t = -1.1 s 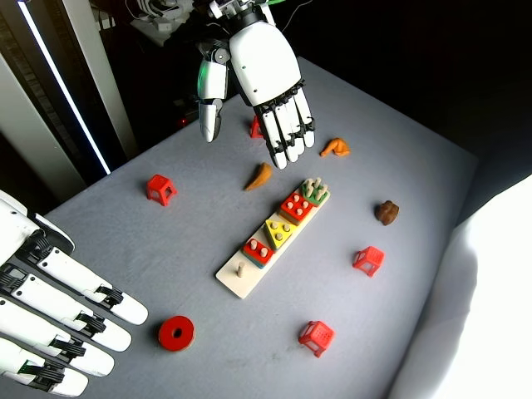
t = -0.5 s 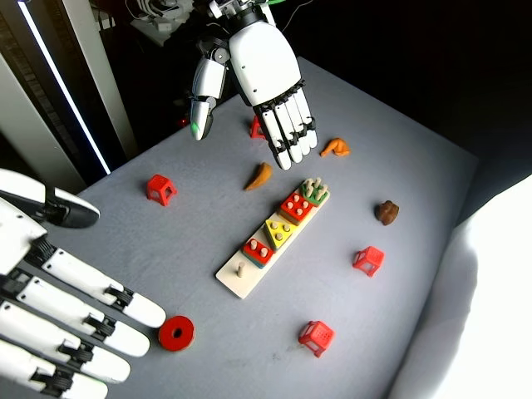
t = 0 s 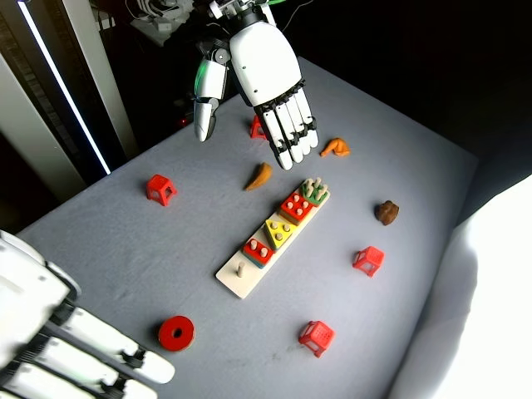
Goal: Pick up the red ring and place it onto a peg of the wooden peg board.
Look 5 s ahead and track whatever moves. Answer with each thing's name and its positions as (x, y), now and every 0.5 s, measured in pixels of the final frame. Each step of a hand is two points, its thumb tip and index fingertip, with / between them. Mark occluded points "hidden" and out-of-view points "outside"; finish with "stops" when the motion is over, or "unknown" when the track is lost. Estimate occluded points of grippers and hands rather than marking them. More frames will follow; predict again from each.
left robot hand: (76, 296)/(170, 374) (108, 312)/(195, 390) (129, 316)/(215, 384) (142, 313)/(231, 366) (153, 312)/(241, 351) (156, 320)/(229, 351) (161, 325)/(210, 342) (168, 319)/(201, 328) (182, 301)/(214, 311) (200, 284)/(232, 293) (219, 266)/(251, 274)

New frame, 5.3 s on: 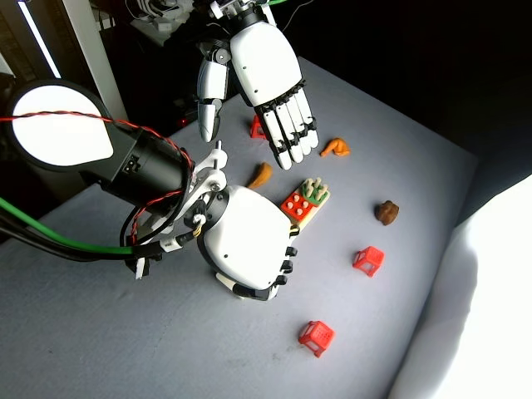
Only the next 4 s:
left robot hand: (230, 256)/(262, 263) (229, 259)/(260, 265) (226, 260)/(263, 268) (222, 261)/(273, 272) (219, 261)/(283, 276) (221, 263)/(290, 280) (224, 265)/(298, 284) (189, 255)/(238, 290) (154, 246)/(177, 296)

